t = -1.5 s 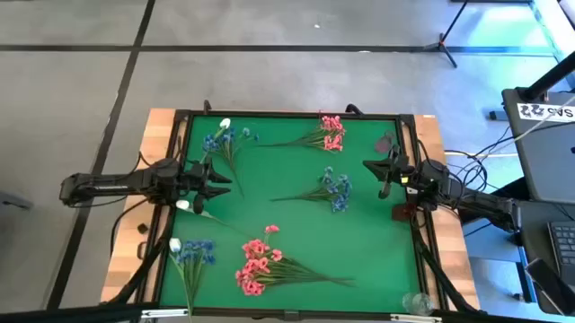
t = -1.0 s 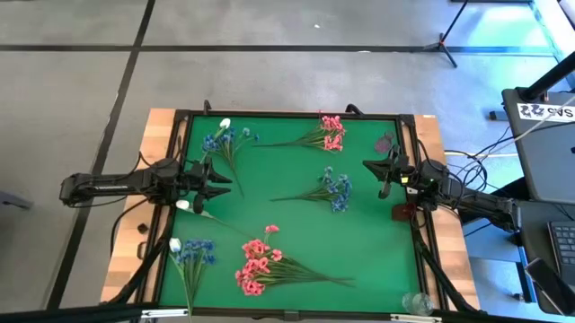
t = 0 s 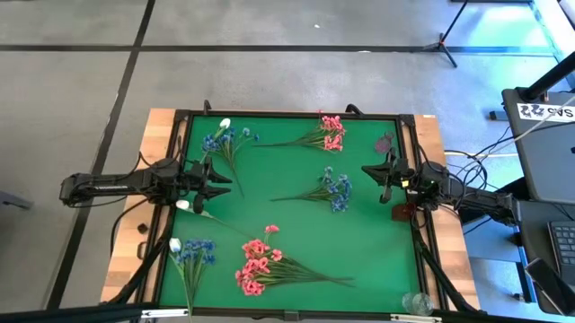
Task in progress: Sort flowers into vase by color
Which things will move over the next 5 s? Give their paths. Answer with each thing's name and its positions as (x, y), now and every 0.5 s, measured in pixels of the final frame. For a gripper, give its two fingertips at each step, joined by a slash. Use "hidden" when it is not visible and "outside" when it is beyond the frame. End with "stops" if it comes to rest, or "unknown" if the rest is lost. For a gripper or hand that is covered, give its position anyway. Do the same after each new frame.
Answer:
blue flower bunch: (323, 191) (323, 191) (323, 191) (323, 191) (323, 190) (322, 190) (321, 181) (368, 109) (407, 92) (408, 99) (399, 106)
robot's left gripper: (232, 183)/(231, 191) (232, 183)/(231, 191) (232, 183)/(231, 191) (232, 183)/(230, 189) (230, 193)/(227, 198) (221, 212)/(215, 216) (217, 216)/(211, 220) (226, 203)/(222, 207) (231, 174)/(230, 178) (230, 161)/(229, 165) (223, 147)/(225, 152)
robot's right gripper: (361, 168)/(361, 168) (365, 164)/(365, 164) (342, 158)/(342, 158) (314, 174)/(321, 177) (309, 186)/(321, 199) (309, 190)/(320, 201) (319, 180)/(319, 181) (371, 109)/(372, 109) (408, 95)/(408, 95) (408, 101)/(409, 101) (395, 108)/(400, 109)

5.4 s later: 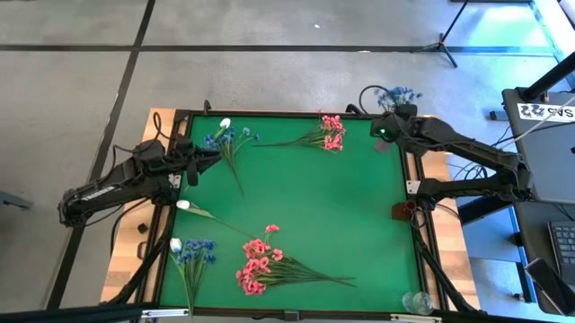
blue flower bunch: (229, 151) (229, 151) (229, 151) (229, 151) (233, 151) (241, 148) (254, 143) (263, 121) (262, 110) (269, 114) (284, 118)
white tulip: (208, 151) (208, 151) (208, 151) (208, 151) (209, 151) (219, 154) (227, 157) stops
robot's left gripper: (220, 155)/(221, 159) (216, 155)/(219, 158) (222, 162)/(227, 164) (222, 160)/(231, 160) (228, 161)/(237, 157) (233, 165)/(234, 165) (259, 156)/(260, 156) (268, 135)/(268, 135) (260, 126)/(260, 126) (272, 124)/(272, 124) (291, 137)/(291, 137)
robot's right gripper: (388, 122)/(403, 123) (367, 132)/(378, 132) (349, 134)/(357, 132) (344, 138)/(354, 132) (344, 145)/(355, 133) (344, 144)/(355, 131) (344, 144)/(355, 131) (335, 153)/(344, 139) (314, 146)/(319, 132) (300, 145)/(302, 131) (301, 140)/(303, 125)

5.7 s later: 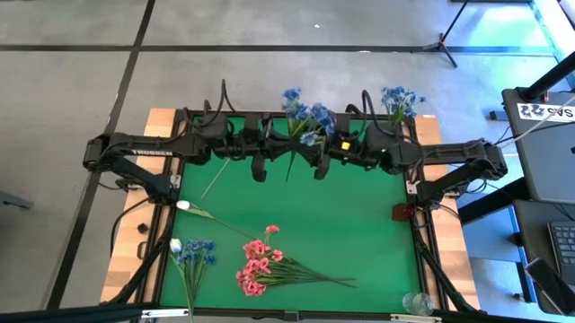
blue flower bunch: (305, 124) (318, 121) (377, 100) (403, 99) (390, 103) (389, 105) (391, 107) (394, 111) stops
robot's left gripper: (299, 144)/(299, 144) (297, 146)/(297, 150) (259, 133)/(260, 141) (258, 129)/(259, 135) (260, 131)/(262, 137) (261, 132)/(264, 137) (267, 135)/(270, 140) (266, 133)/(269, 138) (260, 137)/(264, 142) (248, 149)/(252, 154) (236, 166)/(240, 171)
robot's right gripper: (289, 140)/(293, 125) (293, 132)/(293, 131) (369, 98)/(369, 97) (391, 109)/(392, 108) (375, 103)/(376, 103) (383, 102)/(383, 102) (379, 108)/(379, 108) (388, 116)/(390, 114) (391, 126)/(402, 119) (397, 134)/(410, 126) (397, 152)/(408, 145)

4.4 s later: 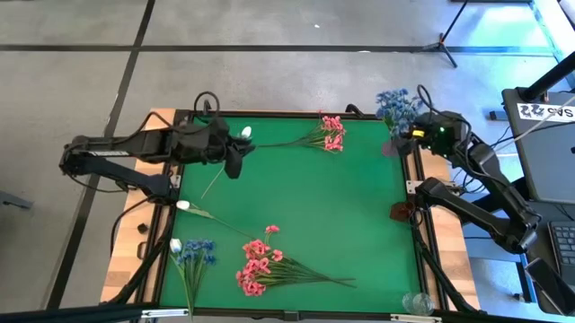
blue flower bunch: (193, 265) (193, 265) (193, 265) (193, 265) (193, 265) (202, 258) (214, 250) (226, 242) (258, 184) (291, 125) (306, 116)
robot's left gripper: (251, 144)/(254, 149) (238, 169)/(241, 173) (234, 161)/(239, 166) (251, 190)/(254, 196) (217, 258)/(223, 262) (185, 277)/(199, 280) (190, 274)/(201, 275) (226, 250)/(227, 250) (283, 178)/(284, 178) (300, 124)/(300, 124) (325, 103)/(325, 104)
robot's right gripper: (398, 130)/(412, 123) (396, 151)/(407, 144) (398, 152)/(408, 145) (402, 152)/(406, 144) (402, 148)/(407, 139) (402, 149)/(407, 141) (404, 157)/(407, 149) (407, 148)/(409, 140) (414, 130)/(412, 118) (387, 119)/(381, 102) (343, 122)/(342, 103)

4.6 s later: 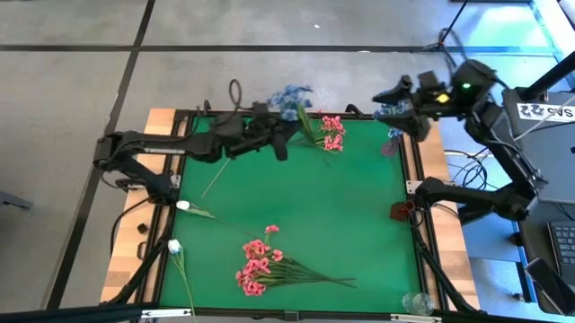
blue flower bunch: (297, 113) (308, 117) (319, 120) (348, 127) (386, 138) (402, 135) (419, 118) (423, 113) (423, 115) (418, 119) (413, 123)
robot's left gripper: (306, 121)/(307, 121) (328, 104)/(328, 105) (332, 116)/(333, 118) (326, 129)/(327, 139) (301, 136)/(304, 145) (288, 139)/(292, 149) (282, 144)/(285, 154) (279, 151)/(281, 161) (278, 156)/(280, 164) (275, 151)/(278, 162) (274, 148)/(279, 161)
robot's right gripper: (379, 119)/(373, 101) (337, 118)/(339, 100) (328, 124)/(328, 115) (349, 124)/(349, 123) (382, 151)/(382, 151) (397, 129)/(398, 129) (413, 116)/(413, 115) (416, 115)/(416, 115) (420, 117)/(421, 117) (411, 122)/(416, 122) (412, 125)/(425, 125)

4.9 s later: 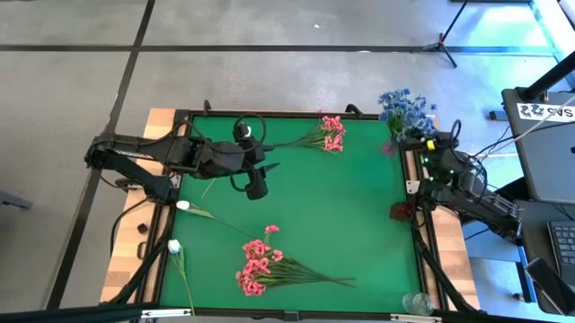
robot's left gripper: (274, 149)/(278, 162) (277, 149)/(280, 162) (276, 149)/(280, 161) (265, 158)/(269, 170) (241, 167)/(248, 176) (250, 180)/(257, 187) (250, 179)/(256, 187) (250, 173)/(256, 181) stops
robot's right gripper: (414, 121)/(427, 122) (397, 135)/(409, 133) (404, 142)/(415, 140) (409, 155)/(420, 153) (413, 163)/(422, 159) (409, 187)/(415, 181) (410, 203)/(416, 199) (394, 186)/(396, 182) (396, 217)/(398, 208) (399, 210)/(413, 204) (392, 209)/(406, 206)

